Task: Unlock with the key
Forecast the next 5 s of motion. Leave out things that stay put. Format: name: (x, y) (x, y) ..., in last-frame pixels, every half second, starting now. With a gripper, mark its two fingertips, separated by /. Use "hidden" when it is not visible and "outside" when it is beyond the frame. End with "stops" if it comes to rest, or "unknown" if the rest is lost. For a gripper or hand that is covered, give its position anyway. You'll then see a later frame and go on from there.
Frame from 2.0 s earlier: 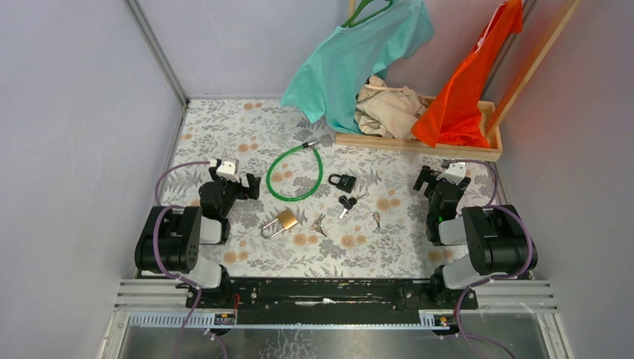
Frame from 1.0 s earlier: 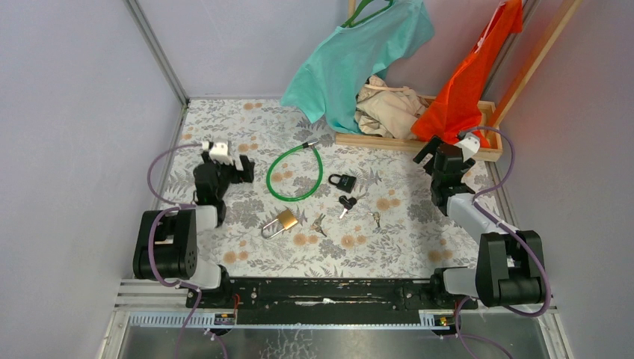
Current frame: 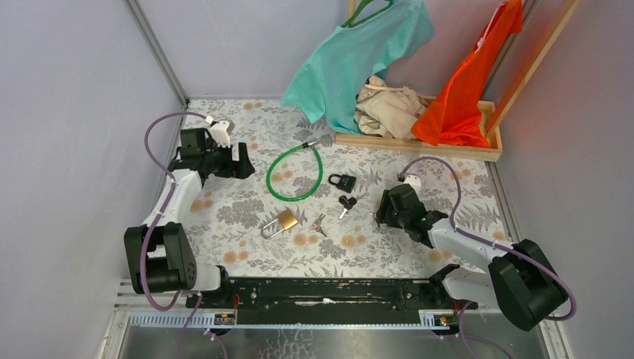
small silver keys: (376, 218) hidden hidden hidden (369, 215) (369, 218) hidden hidden (321, 208) (302, 222) (297, 222)
robot's left gripper: (231, 165)/(253, 168) (231, 168)/(253, 173) (231, 170)/(253, 176) (236, 169)/(256, 176) (260, 171)/(275, 181) (259, 172)/(274, 184) (258, 172)/(273, 184) (260, 173)/(274, 185) (282, 191)/(285, 207) (291, 198)/(288, 213) (292, 200)/(289, 212)
robot's right gripper: (378, 214)/(392, 216) (373, 215)/(380, 216) (374, 216)/(374, 216) (365, 212)/(365, 212) (362, 202)/(374, 202) (363, 212)/(376, 211) (368, 205)/(368, 205) (364, 203)/(364, 203) (314, 204)/(314, 204) (300, 220)/(300, 220) (296, 216)/(296, 216)

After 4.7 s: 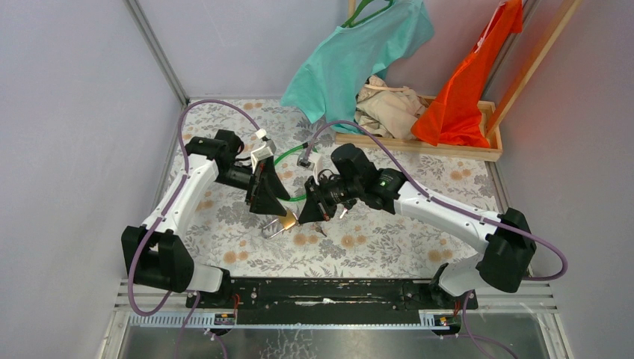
small silver keys: (299, 223) (296, 221) (293, 219) (290, 217) (285, 219) (285, 224) (295, 221) (299, 217) (303, 209) (307, 195) (309, 188)
robot's left gripper: (291, 199)/(288, 213) (292, 200)/(289, 212) (292, 205)/(290, 210) (291, 209)/(291, 209) (287, 209)/(287, 209) (281, 224)/(281, 224) (290, 226)/(290, 226) (294, 224)/(294, 224) (299, 213)/(299, 213) (300, 181)/(291, 201) (300, 181)/(300, 204)
robot's right gripper: (300, 220)/(300, 220) (295, 216)/(295, 216) (294, 216)/(294, 216) (294, 215)/(294, 215) (293, 201)/(299, 191) (295, 204)/(295, 196) (293, 213)/(292, 207) (293, 217)/(292, 216) (300, 206)/(300, 206) (306, 187)/(306, 187) (313, 184)/(313, 184)

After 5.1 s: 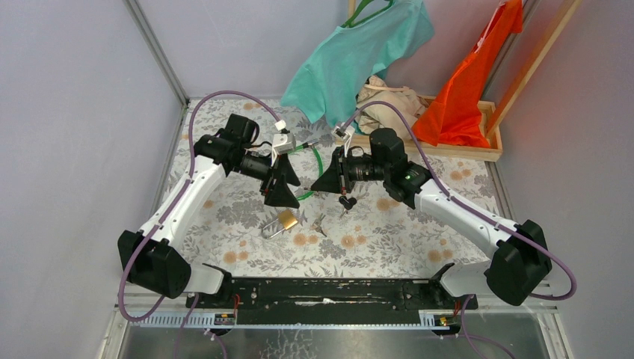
small silver keys: (308, 191) (307, 195) (302, 196) (306, 195) (307, 192) (326, 180) (339, 177) stops
robot's left gripper: (301, 185)/(301, 205) (304, 192)/(303, 200) (304, 193)/(304, 193) (303, 192)/(303, 192) (304, 190)/(304, 190) (285, 156)/(296, 165) (285, 137)/(298, 145) (291, 137)/(302, 150) (291, 139)/(299, 150) (289, 146)/(294, 151) (281, 152)/(281, 152)
robot's right gripper: (312, 187)/(312, 187) (304, 188)/(304, 188) (302, 193)/(306, 184) (305, 187)/(306, 184) (306, 187)/(306, 187) (327, 174)/(327, 174) (343, 173)/(343, 173) stops

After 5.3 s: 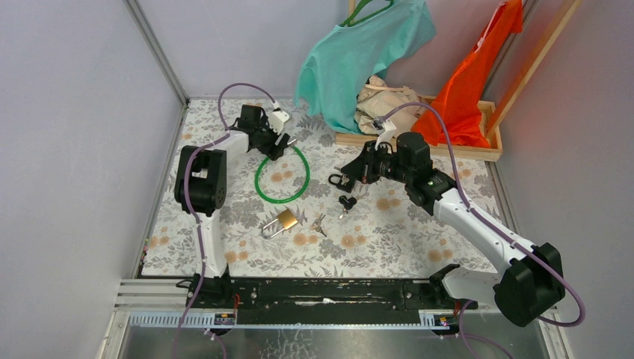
small silver keys: (342, 174) (342, 174) (342, 172) (339, 167) (323, 176) (311, 197) (318, 199) (321, 195) (315, 195) stops
green cable lock: (282, 174) (283, 174) (280, 171) (262, 164) (251, 180) (268, 195) (270, 205) (271, 208) (272, 208) (272, 203) (272, 202)
robot's left gripper: (266, 141)/(279, 152) (271, 143)/(281, 152) (276, 150)/(276, 150) (258, 117)/(258, 117) (263, 153)/(263, 153) (276, 174)/(276, 174) (276, 183)/(276, 183) (279, 183)/(279, 183) (280, 180)/(280, 180) stops
robot's right gripper: (343, 169)/(343, 169) (343, 169)/(343, 169) (344, 167)/(344, 167) (345, 159)/(345, 159) (323, 171)/(323, 171) (312, 192)/(312, 192) (321, 193)/(321, 193) (322, 189)/(322, 189) (313, 186)/(313, 186) stops

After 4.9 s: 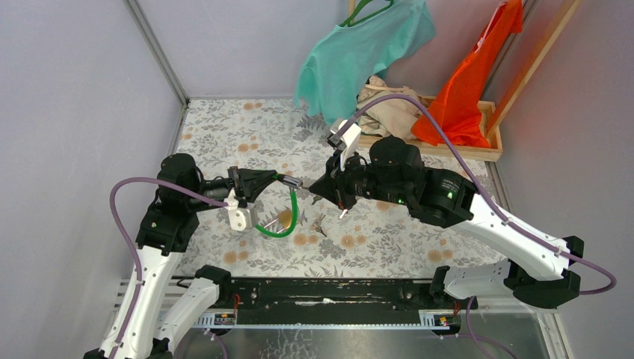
green cable lock: (272, 202) (272, 202) (272, 202) (272, 202) (272, 202) (272, 202) (270, 198) (266, 192) (267, 190) (268, 194) (270, 194)

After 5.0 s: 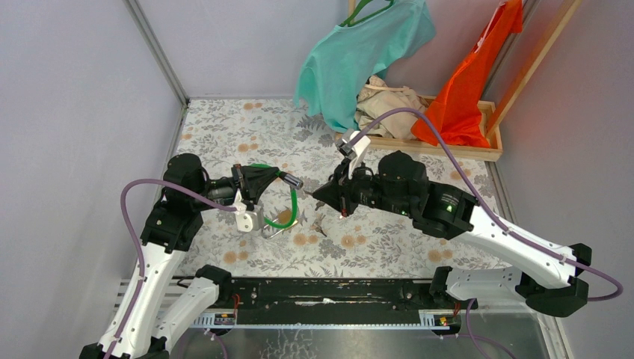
small silver keys: (313, 199) (312, 199) (312, 195) (313, 193) (312, 192) (310, 192) (306, 190) (303, 180) (307, 168) (310, 168) (312, 170)
green cable lock: (270, 194) (270, 194) (270, 194) (270, 194) (270, 194) (270, 194) (269, 193) (270, 191) (269, 187) (273, 187) (284, 185)
robot's left gripper: (282, 173)/(282, 173) (282, 173)/(282, 173) (282, 174)/(282, 174) (282, 174)/(282, 174) (282, 173)/(282, 173) (280, 172)/(280, 172) (281, 173)/(281, 173) (279, 168)/(279, 168) (280, 161)/(280, 161) (279, 159)/(280, 160) (285, 156)/(290, 188)
robot's right gripper: (314, 193)/(314, 193) (312, 192)/(312, 192) (312, 189)/(312, 189) (313, 186)/(313, 186) (312, 186)/(312, 186) (309, 184)/(309, 184) (307, 184)/(307, 184) (290, 184)/(306, 170) (301, 202)/(316, 185) (293, 191)/(293, 191) (308, 193)/(309, 192)

